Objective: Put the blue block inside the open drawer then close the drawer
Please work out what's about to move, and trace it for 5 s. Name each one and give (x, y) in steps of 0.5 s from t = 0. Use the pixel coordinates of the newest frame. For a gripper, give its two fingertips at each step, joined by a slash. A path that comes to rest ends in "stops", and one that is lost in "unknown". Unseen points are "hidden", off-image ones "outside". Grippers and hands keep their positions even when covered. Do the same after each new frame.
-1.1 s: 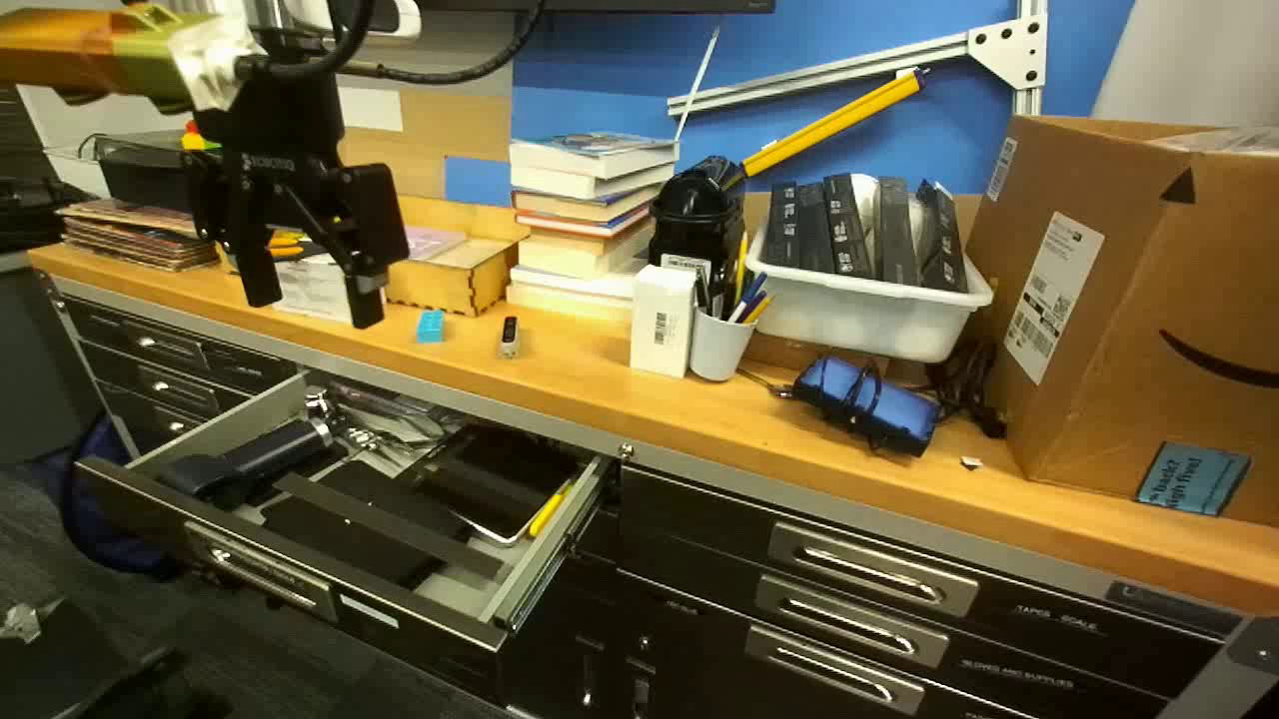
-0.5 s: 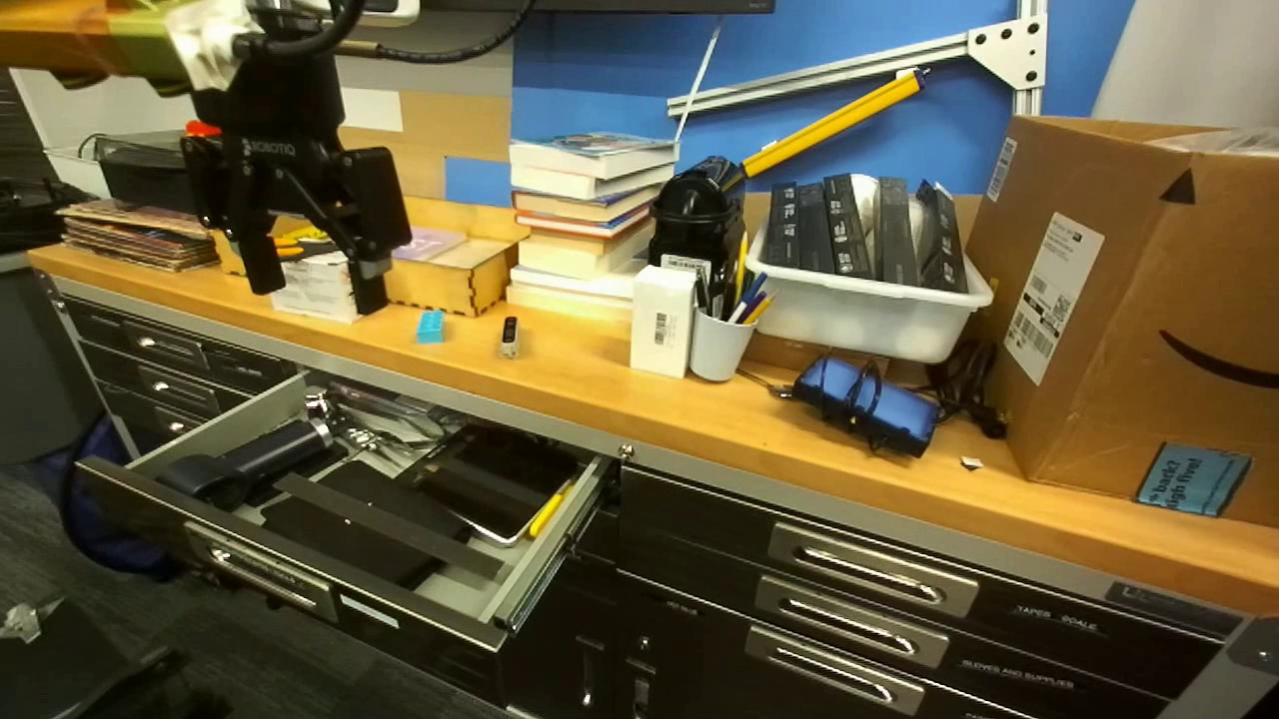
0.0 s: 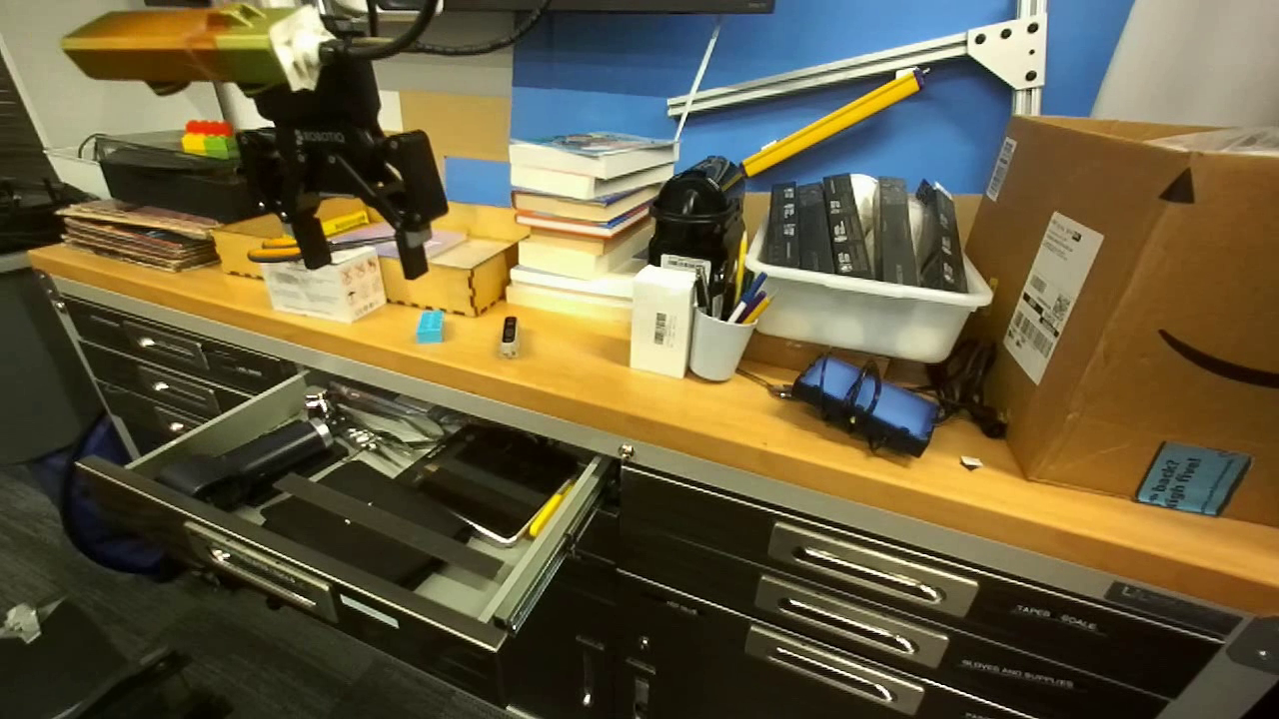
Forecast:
blue block: (430, 326) (430, 326) (430, 326) (427, 326) (413, 330) (412, 337) (417, 389) (416, 438) (416, 459) (416, 481) (416, 491)
gripper: (418, 276)/(327, 269) (432, 274)/(354, 272) (430, 296)/(360, 297) (459, 320)/(398, 321) (440, 336)/(405, 334) (431, 343)/(406, 339) (434, 389)/(410, 383) (423, 457)/(400, 450) (421, 467)/(367, 448) (374, 541)/(312, 507) (356, 628)/(298, 591)

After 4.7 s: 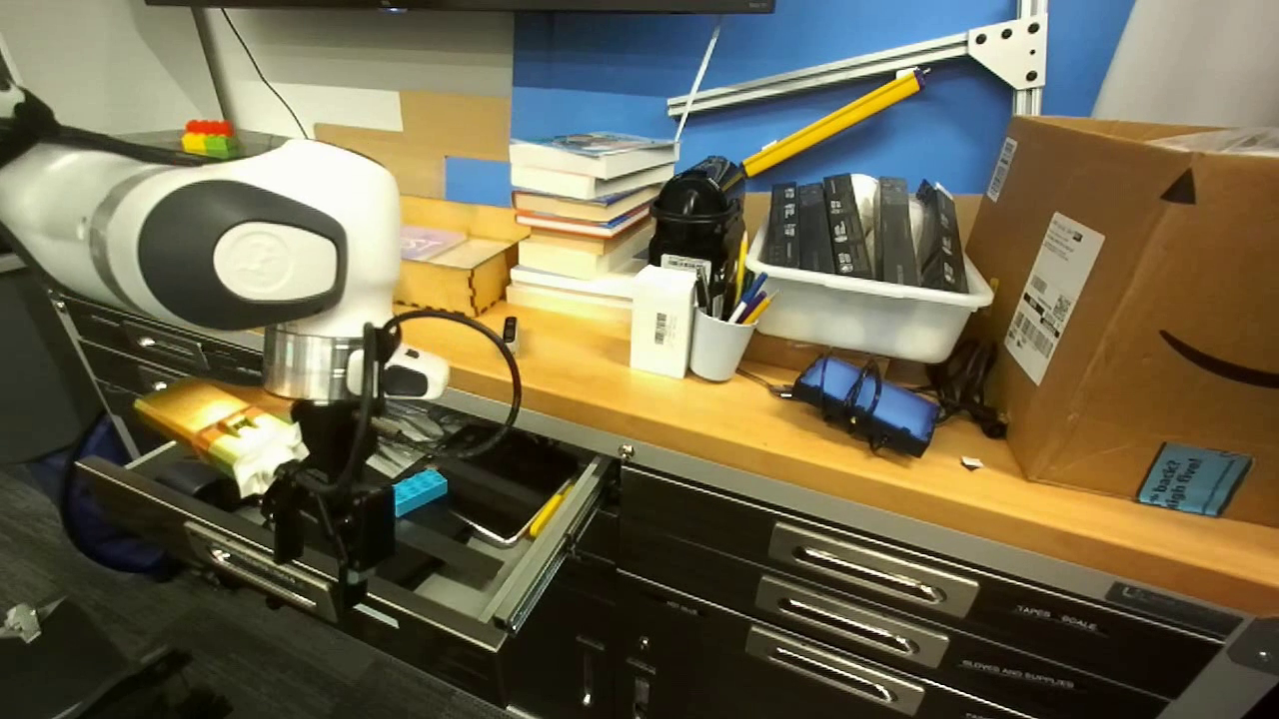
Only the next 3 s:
blue block: (416, 491) (416, 490) (434, 472) (473, 436) (490, 421) hidden hidden
black drawer with silver handle: (352, 515) (353, 514) (372, 499) (414, 469) (440, 451) (453, 443) (456, 441)
gripper: (352, 599)/(292, 560) (369, 628)/(310, 600) (399, 583)/(340, 570) (450, 492)/(397, 488) (481, 449)/(429, 456) (498, 414)/(452, 424) (482, 378)/(433, 378)

